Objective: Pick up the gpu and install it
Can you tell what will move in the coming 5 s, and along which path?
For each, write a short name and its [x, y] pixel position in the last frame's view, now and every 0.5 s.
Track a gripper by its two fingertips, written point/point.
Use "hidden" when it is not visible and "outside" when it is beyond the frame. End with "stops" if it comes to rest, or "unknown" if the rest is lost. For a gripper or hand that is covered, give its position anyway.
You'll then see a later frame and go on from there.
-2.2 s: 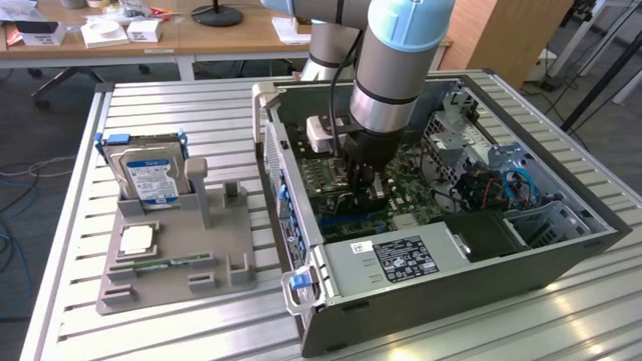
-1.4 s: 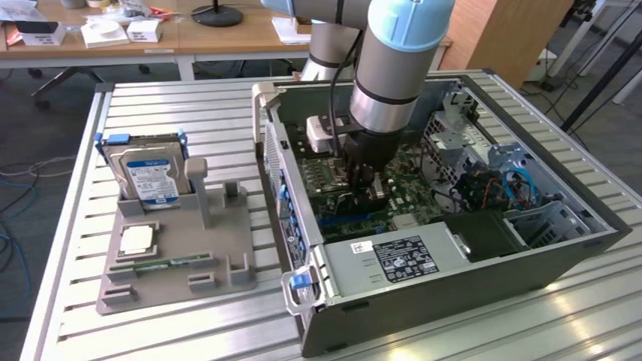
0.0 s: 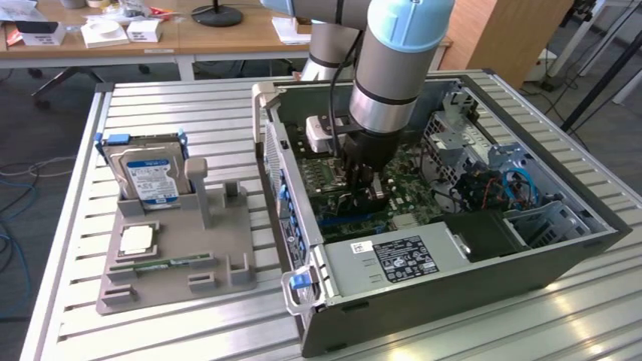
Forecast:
gripper: [350, 198]/[354, 210] [350, 196]/[355, 207] [352, 190]/[357, 201] [354, 181]/[359, 193] [356, 173]/[361, 185] [358, 166]/[364, 178] [360, 158]/[366, 170] [361, 153]/[367, 165] stops

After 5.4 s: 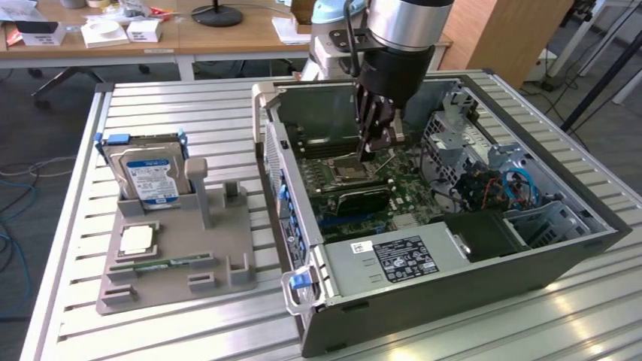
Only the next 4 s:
gripper: [364, 159]/[365, 160] [364, 159]/[364, 159] [364, 160]/[364, 160] [363, 163]/[363, 163] [362, 168]/[362, 168] [361, 172]/[361, 172] stops

